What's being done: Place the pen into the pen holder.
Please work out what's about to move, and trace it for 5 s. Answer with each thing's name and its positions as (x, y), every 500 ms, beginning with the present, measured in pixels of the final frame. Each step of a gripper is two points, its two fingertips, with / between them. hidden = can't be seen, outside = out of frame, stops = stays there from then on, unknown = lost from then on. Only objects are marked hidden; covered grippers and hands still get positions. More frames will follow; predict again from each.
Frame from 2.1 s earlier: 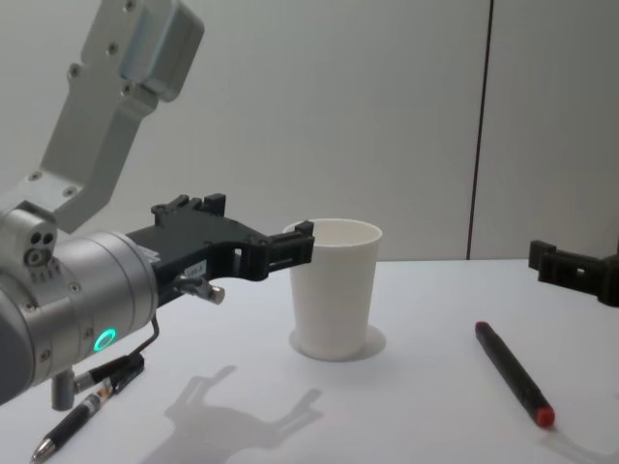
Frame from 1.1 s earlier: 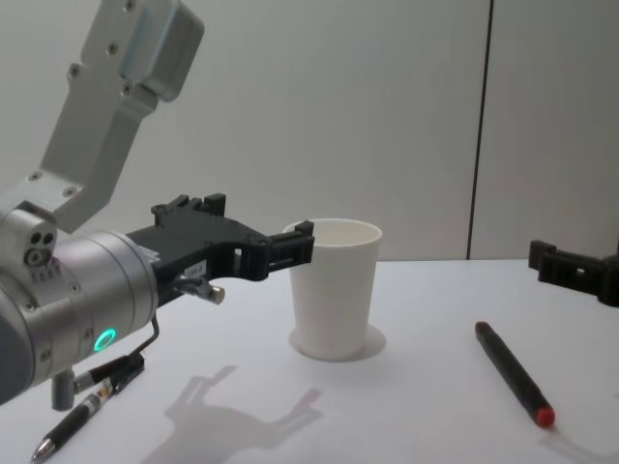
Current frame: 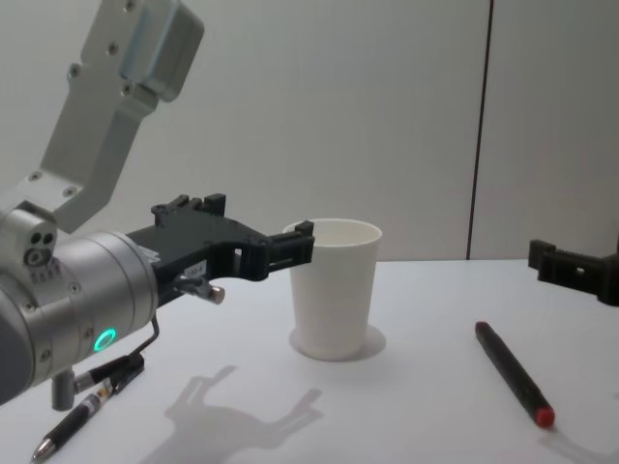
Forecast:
black marker with red ends: (513, 373) (513, 373) (513, 373) (513, 373) (513, 373) (513, 373) (512, 373) (509, 374) (504, 374) (496, 349) (480, 293)
right gripper: (536, 252)/(617, 242) (526, 256)/(615, 243) (526, 266)/(616, 257) (512, 285)/(598, 280) (486, 302)/(569, 296) (460, 319)/(541, 313) (447, 332)/(516, 327) (461, 338)/(497, 335) (467, 342)/(487, 339) (460, 322)/(480, 319) (447, 271)/(467, 267)

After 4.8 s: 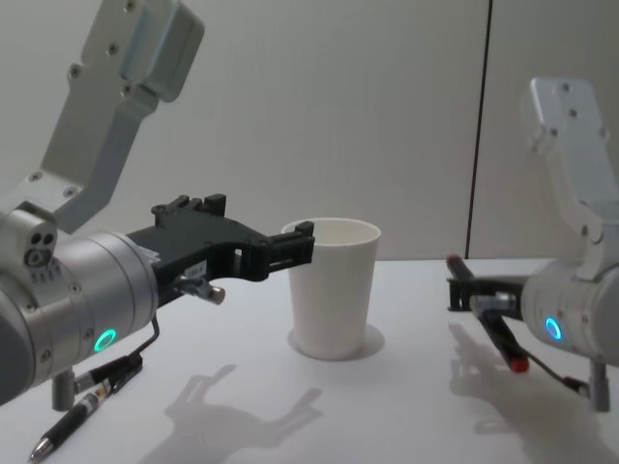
black marker with red ends: (486, 313) (466, 253) (427, 197) (404, 166) (380, 150) (355, 138) (331, 131) (327, 189) (327, 253) (333, 263) (336, 267)
right gripper: (453, 292)/(472, 289) (436, 228)/(458, 222) (397, 173)/(419, 164) (374, 142)/(396, 132) (352, 126)/(373, 116) (327, 116)/(348, 105) (305, 112)/(324, 100) (291, 126)/(320, 110) (278, 139)/(317, 119) (273, 137)/(332, 109) (299, 128)/(371, 97)

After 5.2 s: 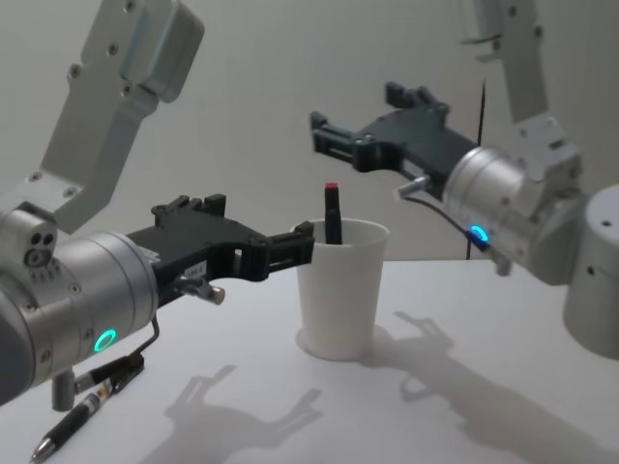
left gripper: (217, 201)/(306, 230) (217, 201)/(306, 230) (217, 201)/(306, 230) (215, 202)/(304, 231) (197, 211)/(286, 240) (159, 229)/(247, 260) (130, 254)/(218, 281) (108, 282)/(196, 304) (87, 310)/(174, 326) (74, 330)/(161, 348) (64, 348)/(150, 369)
right gripper: (317, 122)/(393, 93) (410, 129)/(498, 105) (488, 149)/(588, 132) (523, 162)/(617, 148) (533, 166)/(617, 152) stops

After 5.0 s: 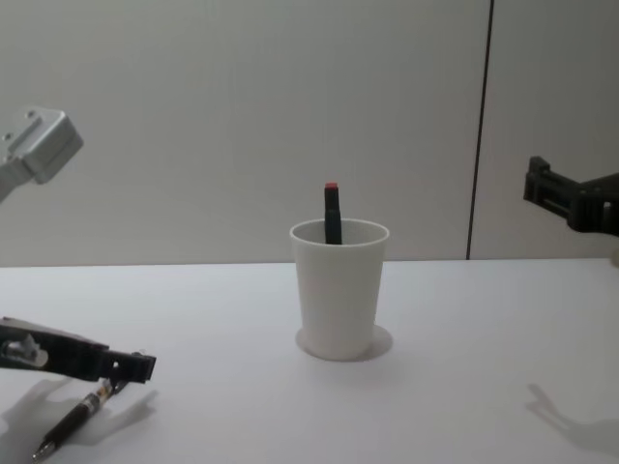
black ballpoint pen: (90, 405) (90, 405) (88, 404) (79, 403) (74, 404) (84, 388) (110, 299) (142, 203) (188, 148) (233, 94) (268, 107)
left gripper: (64, 348)/(150, 369) (69, 364)/(145, 386) (82, 377)/(126, 391) (89, 384)/(100, 388) (85, 387)/(96, 392) (96, 371)/(107, 376) (122, 280)/(132, 283) (152, 183)/(162, 185) (193, 128)/(205, 131) (234, 72)/(248, 77) (266, 84)/(282, 93)

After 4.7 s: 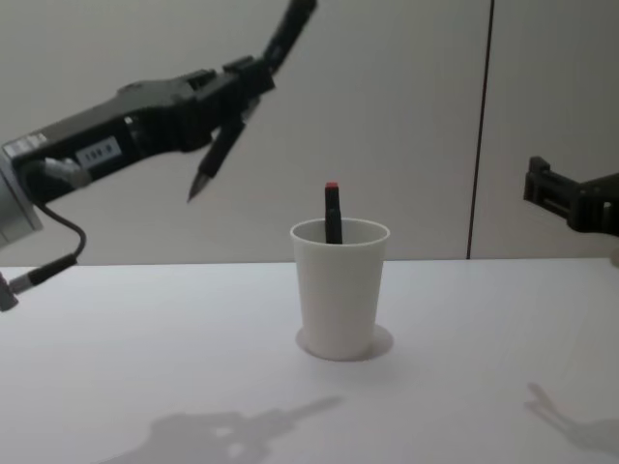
black ballpoint pen: (254, 92) (277, 117) (295, 137) (298, 139) (300, 141) (301, 142) (301, 142) (301, 142) (303, 141) stops
left gripper: (252, 69)/(268, 75) (276, 94)/(291, 104) (294, 114)/(310, 128) (296, 117)/(312, 131) stops
right gripper: (537, 167)/(617, 154) (527, 167)/(617, 154) (506, 164)/(606, 153) (447, 147)/(539, 143) (387, 130)/(473, 133) (334, 93)/(400, 109) (291, 48)/(333, 79) (284, 28)/(326, 64) (307, 39)/(337, 59) (329, 51)/(347, 53) (336, 54)/(351, 53)

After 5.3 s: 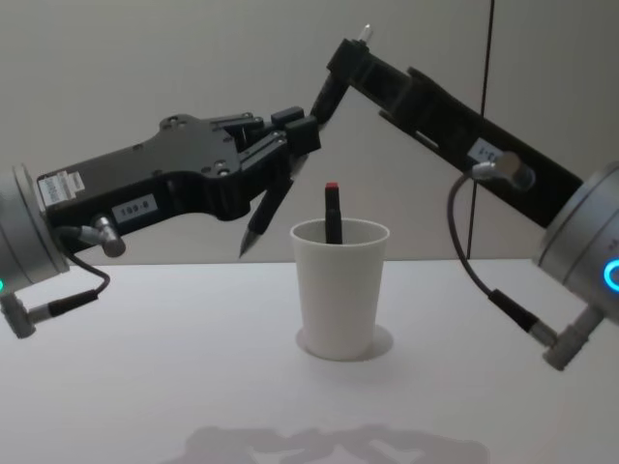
black ballpoint pen: (306, 139) (313, 136) (314, 131) (331, 130) (367, 126) (391, 76) (381, 80) (366, 121) (337, 230) (326, 274) (326, 274)
left gripper: (299, 118)/(314, 132) (294, 115)/(331, 141) (281, 108)/(343, 152) stops
right gripper: (338, 54)/(353, 53) (342, 50)/(357, 49) (343, 46)/(359, 45) (353, 48)/(370, 45) (380, 45)/(399, 40) (392, 10)/(414, 2) (381, 14)/(403, 6) (360, 63)/(380, 52) (336, 83)/(396, 69) (325, 93)/(406, 77) (324, 96)/(410, 79)

